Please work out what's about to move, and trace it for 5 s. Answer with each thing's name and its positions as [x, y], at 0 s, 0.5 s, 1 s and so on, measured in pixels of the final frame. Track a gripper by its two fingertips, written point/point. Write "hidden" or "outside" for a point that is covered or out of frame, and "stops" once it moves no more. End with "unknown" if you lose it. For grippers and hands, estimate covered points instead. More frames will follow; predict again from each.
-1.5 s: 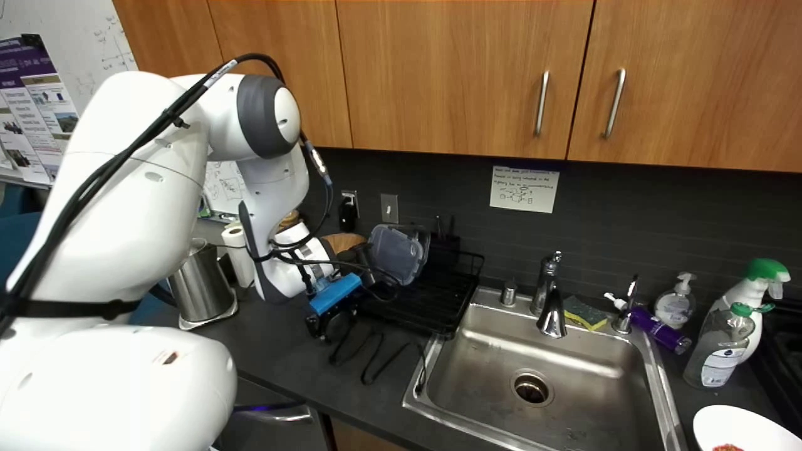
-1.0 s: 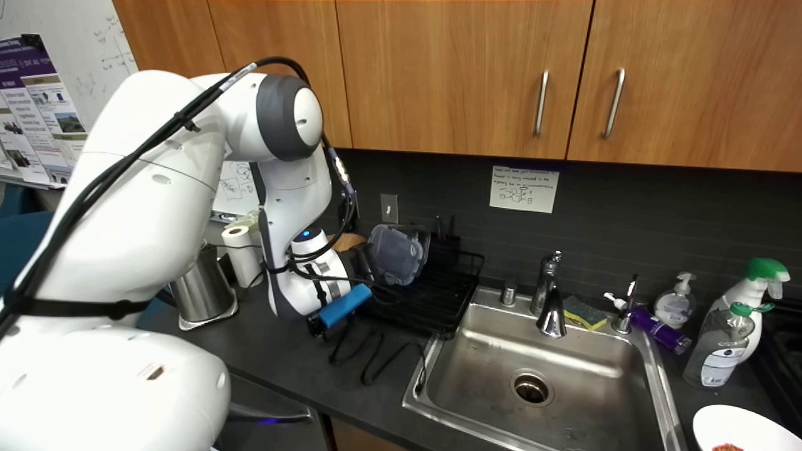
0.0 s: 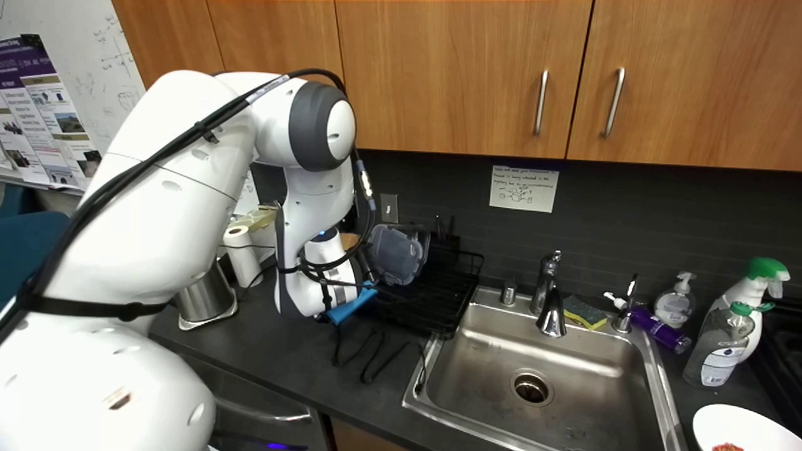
gripper: [337, 321]/[335, 322] [338, 320]/[332, 324] [339, 320]/[332, 325] [343, 319]/[326, 332] [343, 318]/[320, 336] [342, 320]/[322, 336] [334, 326]/[326, 332] [330, 327]/[329, 327] [321, 322]/[320, 323] stops

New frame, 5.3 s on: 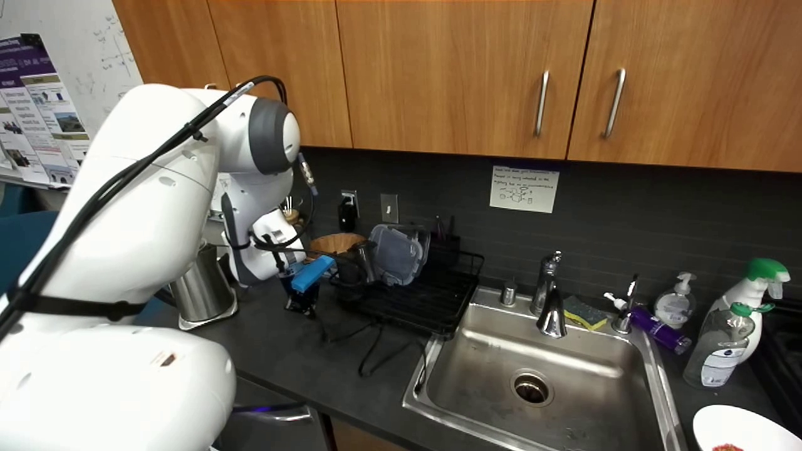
black cord: [373, 347] [370, 346] [363, 343] [358, 343] [357, 342] [352, 341] stops
gripper: [313, 316]/[313, 316] [306, 314]/[305, 315] [297, 315]/[297, 315] [294, 315]/[294, 315] [291, 315]/[291, 315] [285, 315]/[285, 316] [283, 315]/[282, 316] [284, 314]/[280, 319] [285, 312]/[279, 321] [287, 311]/[278, 323] [267, 304]/[255, 325]

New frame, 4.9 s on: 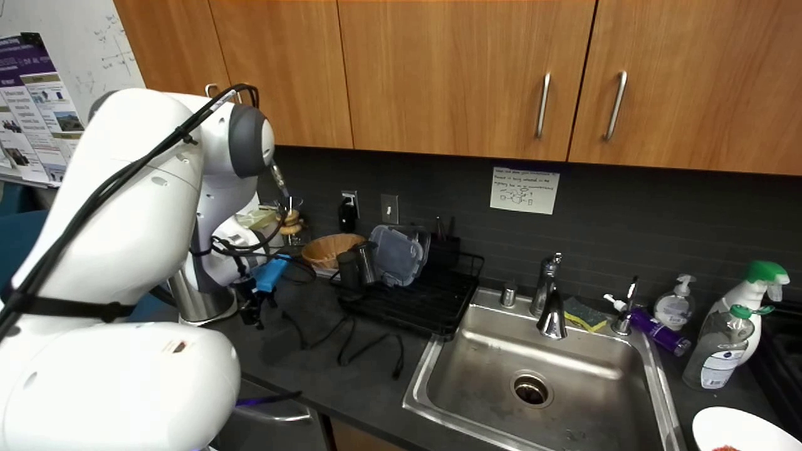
gripper: [274, 306]/[263, 326] [256, 300]/[246, 322] [260, 274]/[248, 299] [284, 226]/[266, 249] [282, 205]/[260, 226] [282, 205]/[261, 226] [285, 213]/[262, 233] [298, 240]/[269, 252] [300, 261]/[268, 266] [288, 277]/[257, 273] [275, 294]/[246, 283]

